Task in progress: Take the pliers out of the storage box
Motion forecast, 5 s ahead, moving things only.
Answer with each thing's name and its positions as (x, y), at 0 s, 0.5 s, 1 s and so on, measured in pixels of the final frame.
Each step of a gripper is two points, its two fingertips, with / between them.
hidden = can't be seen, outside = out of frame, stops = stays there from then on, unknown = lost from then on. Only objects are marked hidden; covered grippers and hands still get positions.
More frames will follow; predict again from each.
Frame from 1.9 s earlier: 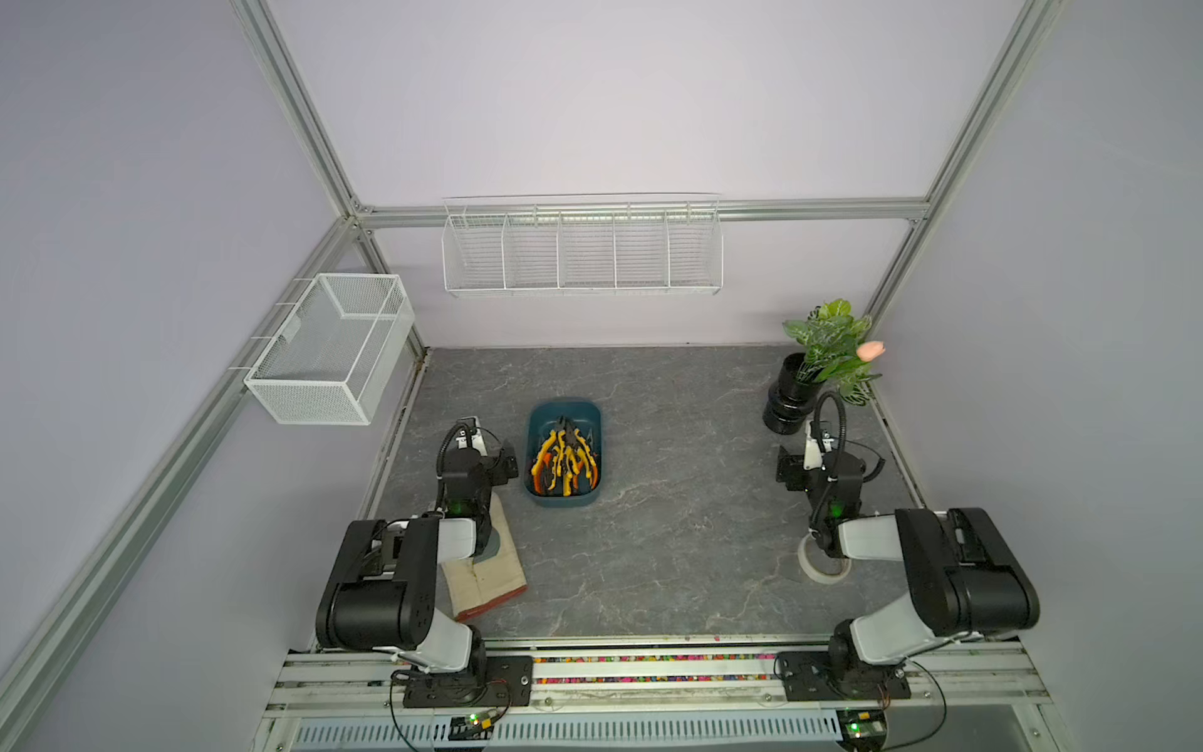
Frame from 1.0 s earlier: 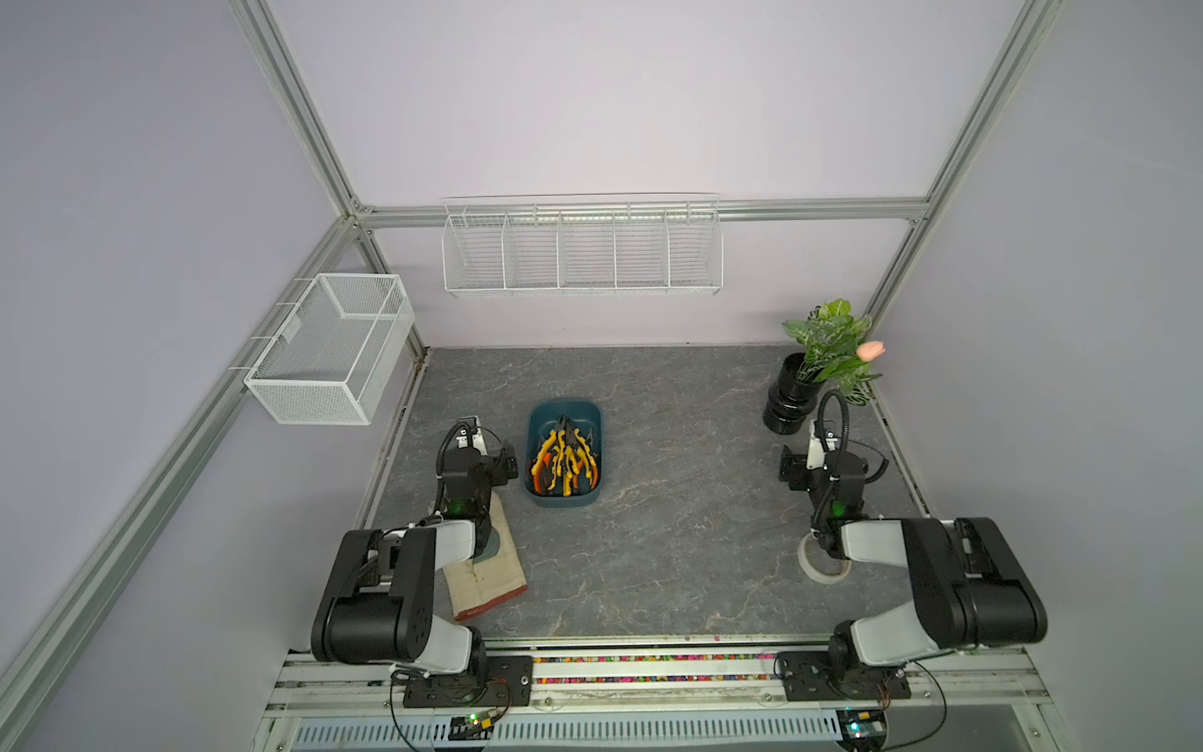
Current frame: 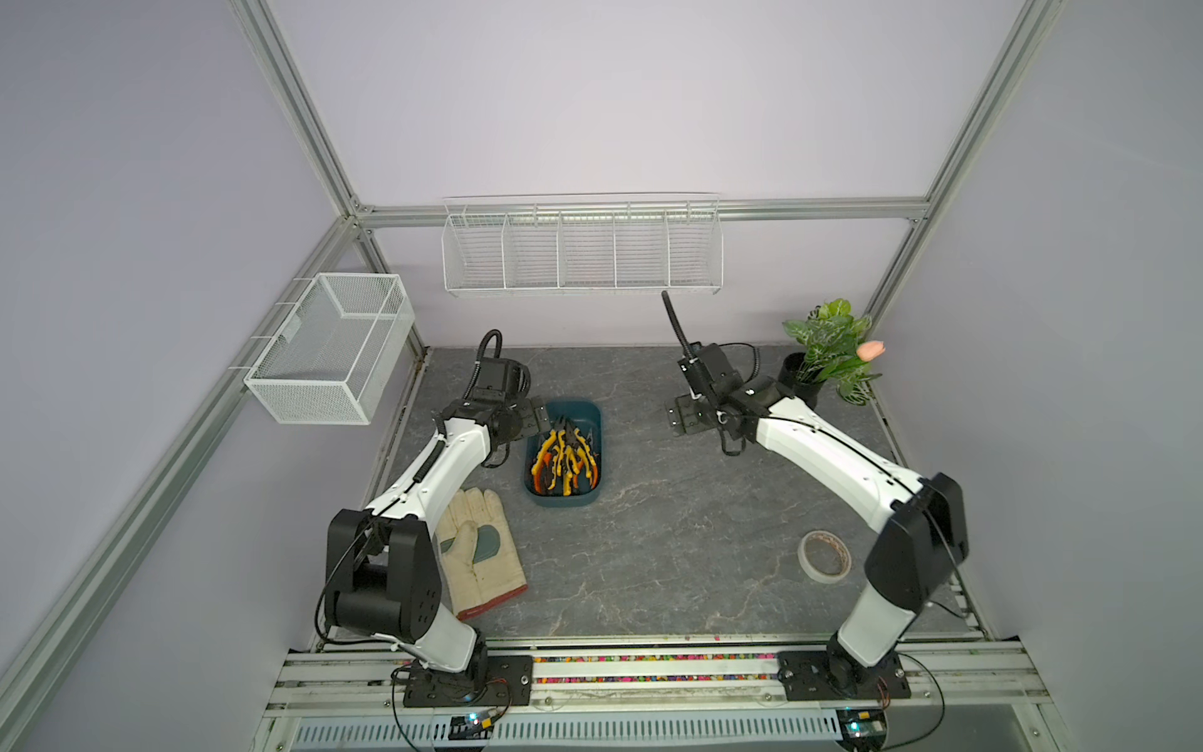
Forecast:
left gripper: (532, 414)/(547, 423) (519, 422)/(535, 426) (547, 454)/(573, 454) (550, 466)/(574, 466) (556, 463)/(579, 463) (562, 461)/(585, 461) (565, 461)/(581, 461) (570, 458)/(582, 458) (583, 463)/(595, 463) (591, 464)/(603, 465) (597, 464)/(609, 466)
right gripper: (677, 431)/(671, 406) (614, 435)/(605, 415) (619, 434)/(610, 409) (689, 432)/(686, 403) (695, 437)/(692, 408) (701, 442)/(699, 414) (700, 437)/(699, 409) (666, 423)/(665, 405) (631, 412)/(632, 392) (621, 417)/(620, 397) (618, 427)/(612, 406)

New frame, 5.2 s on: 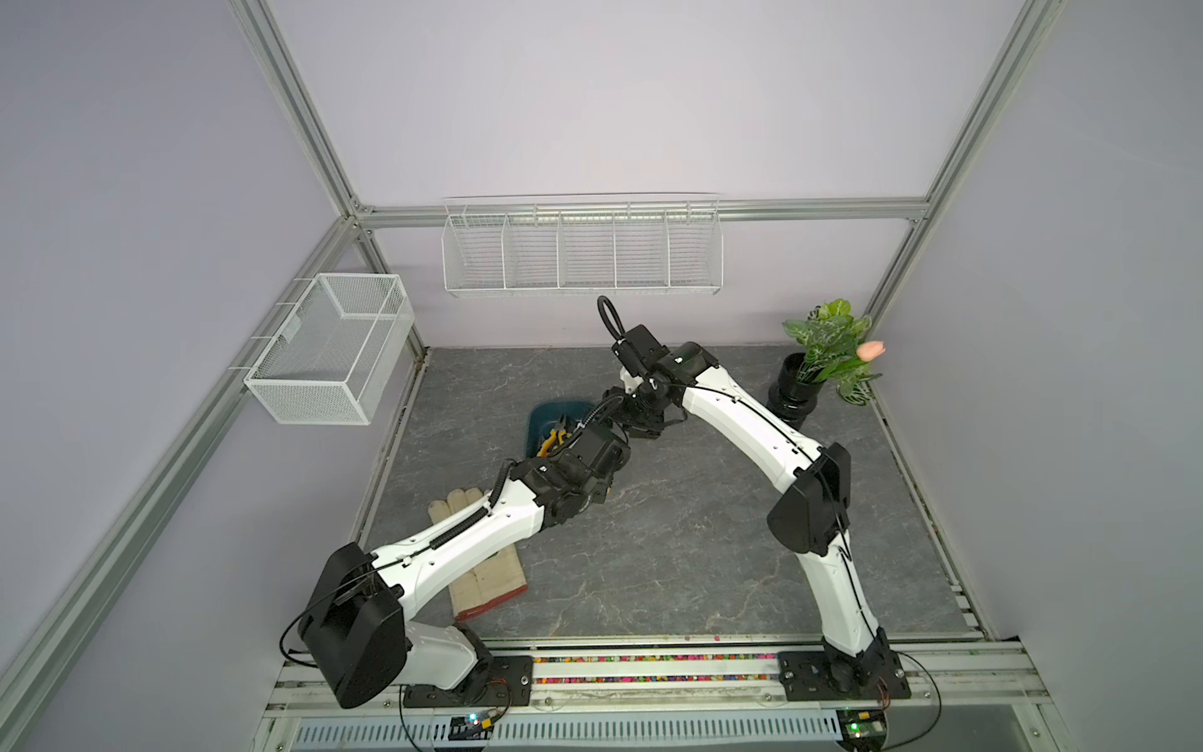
yellow and black long-nose pliers: hidden (612, 466) (618, 466) hidden hidden (658, 457) (651, 444) (645, 447) stops
right gripper: (617, 431)/(609, 410) (621, 437)/(612, 420) (624, 440)/(615, 428) (626, 433)/(618, 426) (637, 430)/(629, 425) (664, 429)/(654, 427) (654, 420)/(645, 420) (647, 423)/(637, 423) (647, 425)/(636, 425) (649, 423)/(630, 423) (662, 425)/(650, 414)

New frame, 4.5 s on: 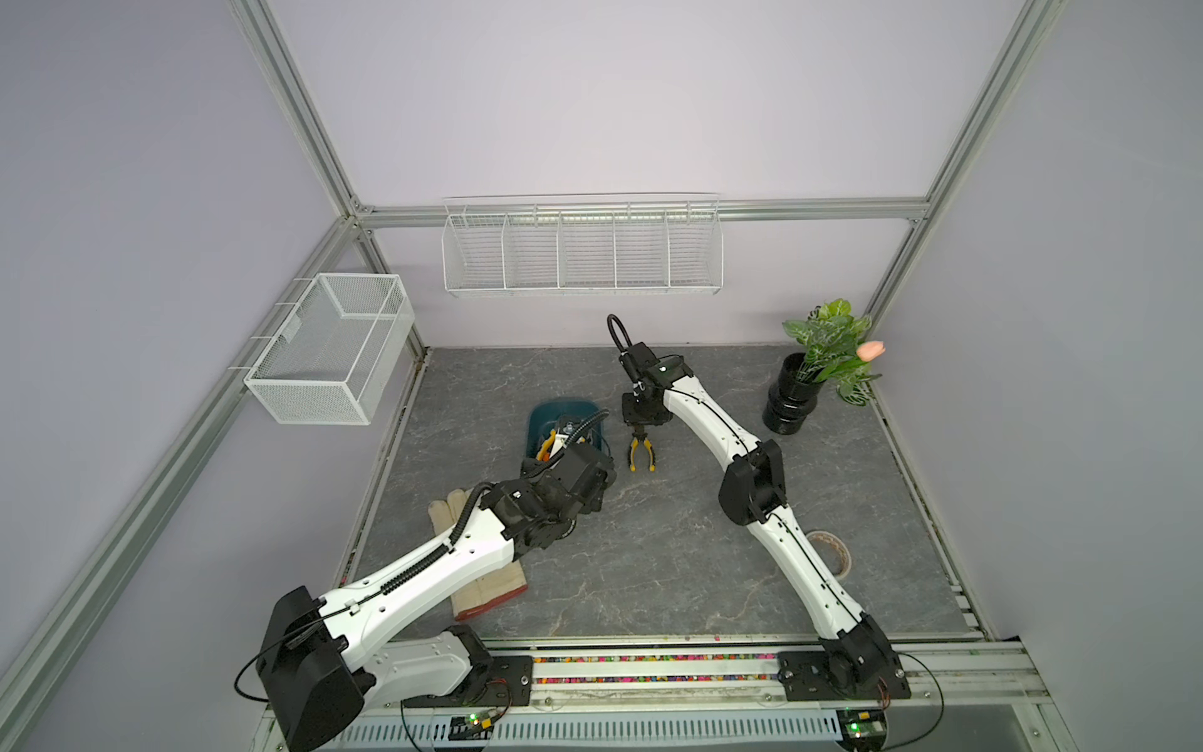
left gripper: (586, 472)/(609, 478) (578, 463)/(600, 467) (569, 455)/(592, 456) (565, 453)/(588, 453) (564, 457)/(586, 457) (564, 466)/(585, 466) (567, 465)/(582, 465) (571, 464)/(583, 462) (575, 463)/(586, 459) stops
right gripper: (649, 423)/(630, 423) (662, 425)/(650, 414) (675, 426)/(670, 406) (681, 430)/(679, 406) (682, 436)/(680, 412) (682, 439)/(680, 415) (684, 441)/(682, 417) (678, 442)/(676, 420) (670, 442)/(668, 423) stops

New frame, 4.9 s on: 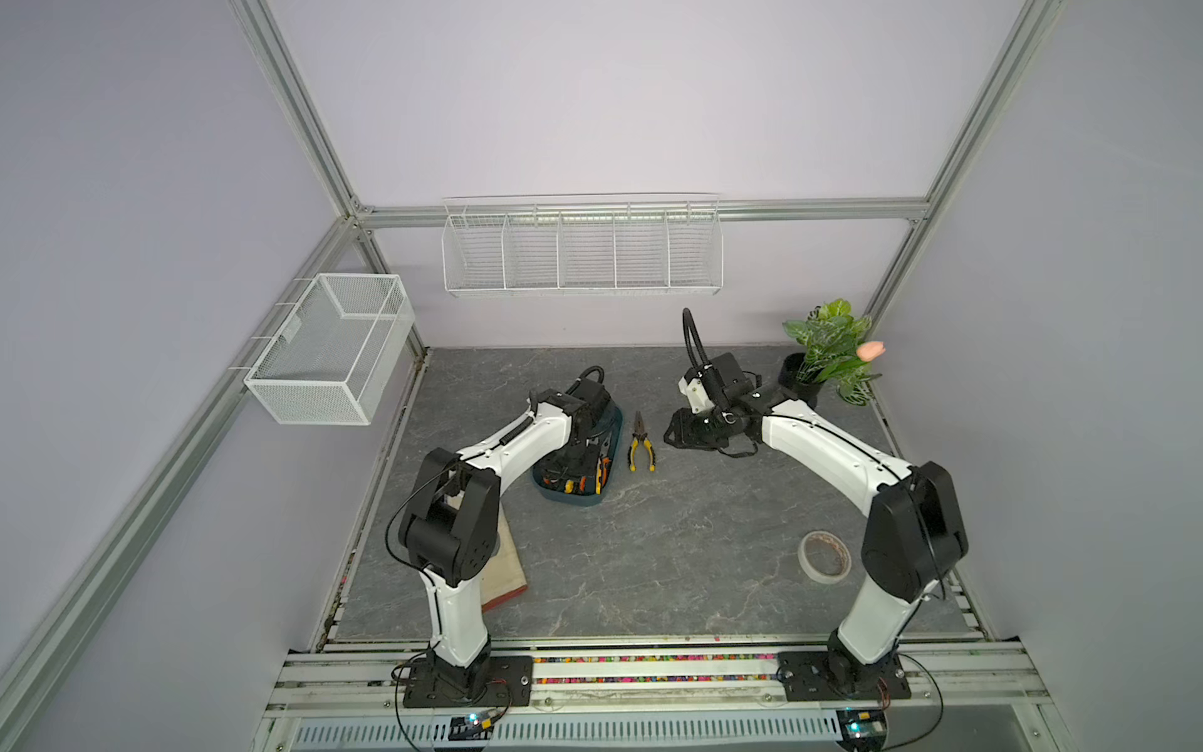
larger yellow-handled pliers: (592, 464) (593, 466) (594, 467) (600, 457) (608, 461) (617, 463) (622, 464) stops
left gripper: (583, 462)/(594, 462) (586, 464)/(597, 464) (589, 466)/(600, 466) (595, 461)/(606, 463) (602, 462)/(613, 464) (611, 463)/(623, 465) (616, 464)/(627, 466) stops
right gripper: (669, 444)/(667, 427) (659, 435)/(658, 418) (649, 427)/(647, 410) (631, 428)/(627, 406) (616, 423)/(613, 400) (615, 418)/(609, 395) (620, 421)/(611, 399) (623, 424)/(611, 404) (624, 428)/(613, 413) (625, 431)/(616, 422) (629, 431)/(621, 425)

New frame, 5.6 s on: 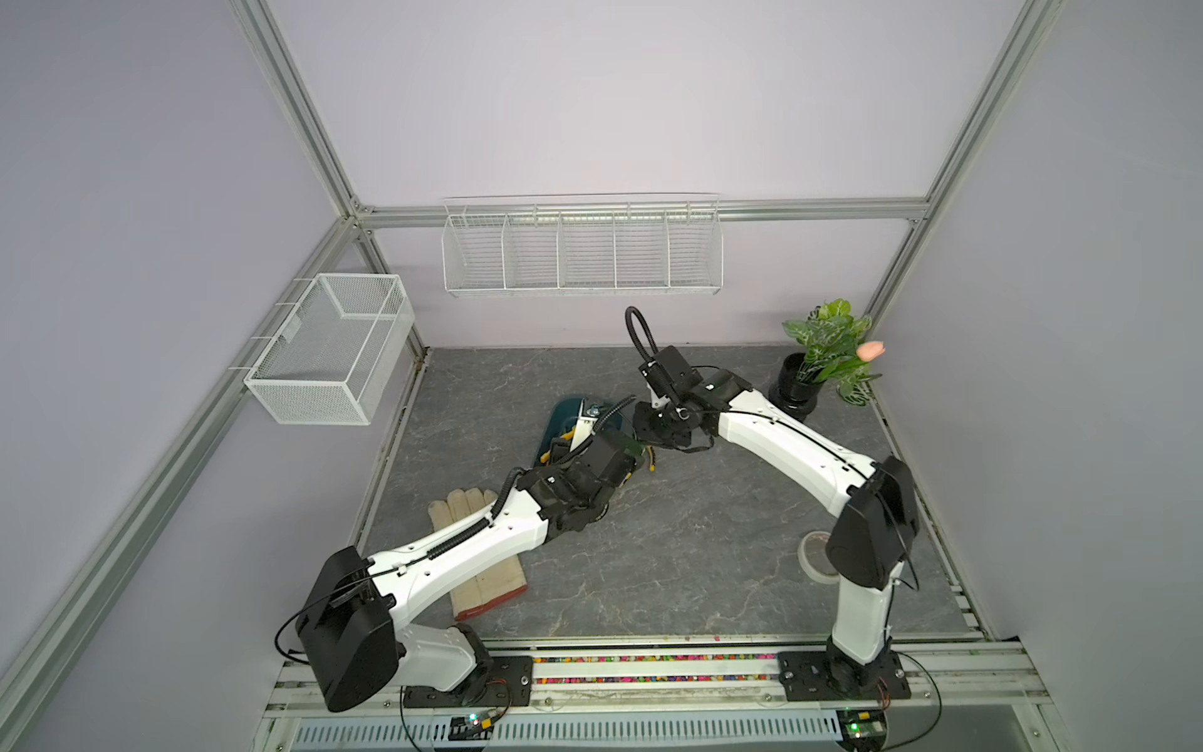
larger yellow-handled pliers: (630, 462) (674, 462) (683, 456) (672, 447) stops
left gripper: (613, 459)/(633, 466) (609, 460)/(629, 468) (603, 462)/(624, 470) (598, 465)/(619, 473) (600, 468)/(620, 476) (600, 468)/(621, 476) (601, 470)/(622, 478) (601, 470)/(622, 478) (600, 470)/(620, 478) (571, 446)/(588, 451) (554, 430)/(565, 432)
right gripper: (643, 438)/(637, 431) (686, 441)/(679, 436) (691, 431)/(683, 429) (675, 418)/(666, 418) (677, 420)/(668, 420) (678, 417)/(668, 417) (675, 415)/(665, 415) (677, 414)/(662, 414) (679, 410)/(660, 410) (677, 410)/(663, 401) (677, 421)/(671, 402)

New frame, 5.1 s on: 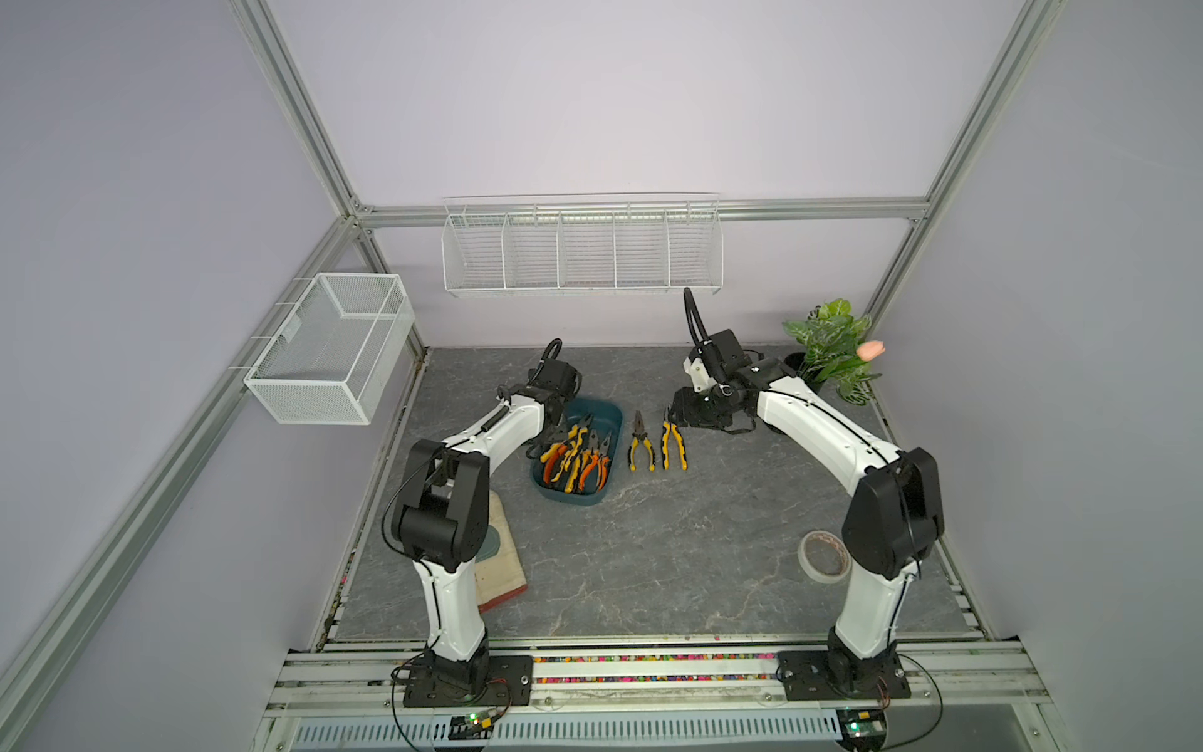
left gripper: (551, 427)/(560, 429) (553, 431)/(562, 432) (541, 435)/(551, 437) (533, 435)/(544, 436) (527, 434)/(541, 434) (530, 439)/(545, 439) (533, 443)/(548, 443) (535, 445)/(550, 445) (541, 448)/(558, 447) (553, 454)/(572, 450) (558, 456)/(578, 451)
right gripper: (677, 423)/(673, 402) (671, 434)/(667, 414) (622, 454)/(617, 433) (594, 454)/(586, 436) (580, 457)/(568, 442) (581, 461)/(567, 448) (581, 461)/(569, 451) (580, 458)/(571, 450) (583, 451)/(575, 444) (591, 442)/(582, 437) (593, 443)/(584, 438)

